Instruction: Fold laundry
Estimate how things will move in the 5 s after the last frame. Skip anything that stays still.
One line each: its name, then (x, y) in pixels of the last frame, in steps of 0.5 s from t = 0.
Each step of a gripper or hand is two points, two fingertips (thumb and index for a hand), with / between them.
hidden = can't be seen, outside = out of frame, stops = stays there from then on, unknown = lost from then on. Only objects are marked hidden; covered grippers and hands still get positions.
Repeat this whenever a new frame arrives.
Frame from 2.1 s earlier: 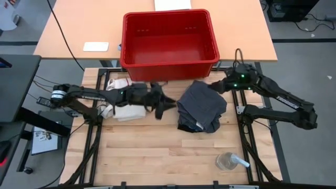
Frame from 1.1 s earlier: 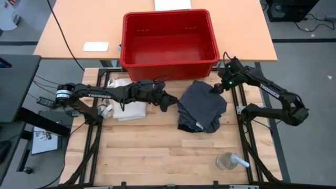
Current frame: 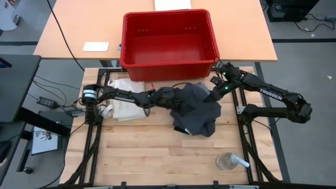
dark gray folded garment: (196, 110) (195, 112) (193, 112) (196, 109) (197, 100) (193, 82) (176, 49) (173, 51) (171, 53) (178, 54) (181, 55)
hand on the right: outside outside outside outside outside outside outside outside (188, 170)/(203, 163) (197, 174)/(215, 169) (204, 183)/(222, 178)
robot's left gripper: (193, 106)/(194, 108) (191, 105)/(193, 107) (191, 104)/(193, 106) (189, 92)/(191, 94) (187, 84)/(189, 87) (176, 66)/(177, 68) (147, 41)/(149, 43) (135, 48)/(137, 50) (134, 53)/(136, 55) stops
robot's right gripper: (203, 101)/(205, 99) (200, 109)/(203, 107) (198, 108)/(200, 107) (204, 104)/(204, 104) (209, 90)/(209, 90) (208, 72)/(207, 72) (189, 43)/(188, 42) (171, 27)/(171, 27) (170, 45)/(172, 46) (181, 45)/(187, 48) (185, 52)/(193, 53)

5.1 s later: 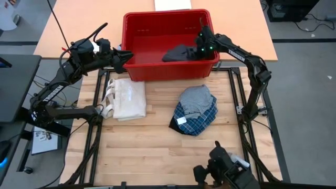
hand on the right: (205, 185)/(223, 180) outside outside (197, 178)/(213, 171) (186, 167)/(200, 161) (191, 174)/(205, 168) (200, 186)/(215, 180) outside outside outside outside
robot's left gripper: (131, 52)/(133, 54) (131, 52)/(133, 54) (131, 52)/(133, 54) (131, 52)/(133, 54) (131, 52)/(133, 54) (131, 52)/(133, 54) (135, 57)/(137, 59) (170, 89)/(172, 92) (182, 101)/(185, 101) (176, 96)/(184, 95) (185, 95)/(191, 92)
robot's right gripper: (186, 57)/(194, 58) (188, 58)/(195, 59) (192, 42)/(198, 43) (173, 50)/(178, 53) (171, 56)/(176, 58) (170, 40)/(173, 42) (181, 41)/(185, 39) (198, 73)/(201, 69) (203, 98)/(206, 95) (203, 106)/(207, 103) (202, 106)/(206, 102)

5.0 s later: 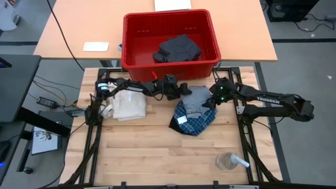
light gray folded underwear: (196, 101) (195, 101) (194, 101) (194, 94) (193, 70) (190, 47) (185, 49) (179, 51) (177, 51) stops
hand on the left: outside outside outside outside outside outside outside (177, 162)/(164, 159) (171, 162)/(155, 159) (172, 163)/(156, 158) (178, 164)/(164, 157)
robot's left gripper: (185, 95)/(191, 92) (190, 97)/(195, 95) (191, 98)/(194, 98) (192, 89)/(192, 89) (197, 71)/(197, 71) (183, 35)/(184, 35) (181, 36)/(181, 35) (175, 54)/(180, 50) (169, 51)/(175, 48) (158, 43)/(166, 43) (170, 31)/(179, 35)
robot's right gripper: (202, 106)/(206, 102) (198, 106)/(201, 102) (198, 108)/(200, 104) (203, 99)/(205, 94) (218, 72)/(222, 67) (219, 67)/(222, 63) (215, 67)/(218, 64) stops

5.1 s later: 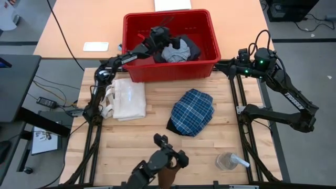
blue plaid boxer shorts: (192, 112) (192, 112) (192, 112) (192, 112) (192, 112) (193, 112) (192, 112) (192, 112) (193, 113) (196, 113) (199, 107)
hand on the left: (179, 164)/(166, 157) (177, 167)/(167, 160) (180, 167)/(164, 149) outside outside outside outside outside outside outside outside
robot's left gripper: (172, 34)/(180, 37) (173, 52)/(181, 55) (177, 32)/(185, 39) (175, 47)/(181, 54) (185, 105)/(187, 110) (177, 120)/(181, 122) (171, 111)/(175, 110) (168, 106)/(175, 105) (182, 107)/(187, 105) (181, 108)/(188, 104) (190, 108)/(195, 106)
robot's right gripper: (215, 65)/(217, 62) (215, 65)/(217, 62) (215, 65)/(217, 62) (217, 65)/(219, 62) (208, 81)/(210, 77) (203, 101)/(206, 95) (201, 111)/(203, 106) (199, 112)/(201, 107) (197, 114)/(199, 109) (195, 114)/(196, 108) (194, 115)/(195, 109)

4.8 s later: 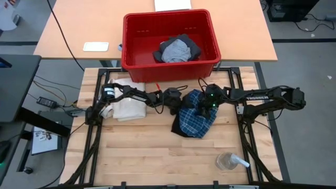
blue plaid boxer shorts: (197, 114) (200, 97) (203, 80) (206, 64) (183, 34) (181, 47) (182, 50) stops
hand on the left: outside outside outside outside (163, 169)/(152, 163) (165, 162)/(156, 155) (169, 162)/(156, 156) (165, 162)/(149, 156) (169, 162)/(153, 156) (180, 161)/(167, 154) (178, 169)/(167, 162)
robot's left gripper: (189, 110)/(194, 107) (193, 104)/(194, 104) (201, 97)/(201, 96) (200, 59)/(200, 58) (176, 27)/(176, 27) (176, 43)/(176, 43) (173, 52)/(177, 50) (167, 44)/(173, 43) (170, 28)/(177, 32) (176, 35)/(181, 37) (179, 46)/(184, 48)
robot's right gripper: (194, 115)/(195, 108) (201, 114)/(202, 107) (217, 94)/(222, 87) (235, 70)/(242, 65) (236, 72)/(242, 67) (230, 73)/(236, 69) (228, 71)/(234, 67) (227, 71)/(233, 67) (226, 70)/(232, 66) (221, 70)/(226, 67) (221, 71)/(225, 67)

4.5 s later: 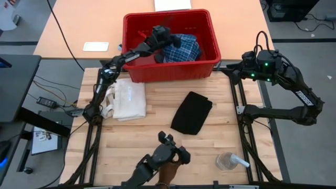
hand on the left: (180, 161)/(167, 154) (178, 169)/(167, 162) (177, 176)/(167, 169) outside outside outside outside outside outside outside outside
robot's left gripper: (176, 35)/(181, 37) (179, 46)/(184, 48) (175, 24)/(180, 29) (192, 66)/(194, 72) (195, 106)/(196, 109) (181, 117)/(185, 120) (166, 115)/(168, 118) (165, 120)/(169, 121) (168, 124)/(175, 123) (169, 128)/(176, 126) (175, 125)/(181, 123)
robot's right gripper: (221, 70)/(226, 67) (221, 71)/(225, 67) (221, 68)/(226, 63) (221, 65)/(226, 60) (225, 74)/(229, 68) (217, 86)/(221, 79) (206, 100)/(208, 95) (200, 103)/(203, 98) (195, 108)/(198, 102) (200, 103)/(204, 99) (206, 105)/(212, 102)

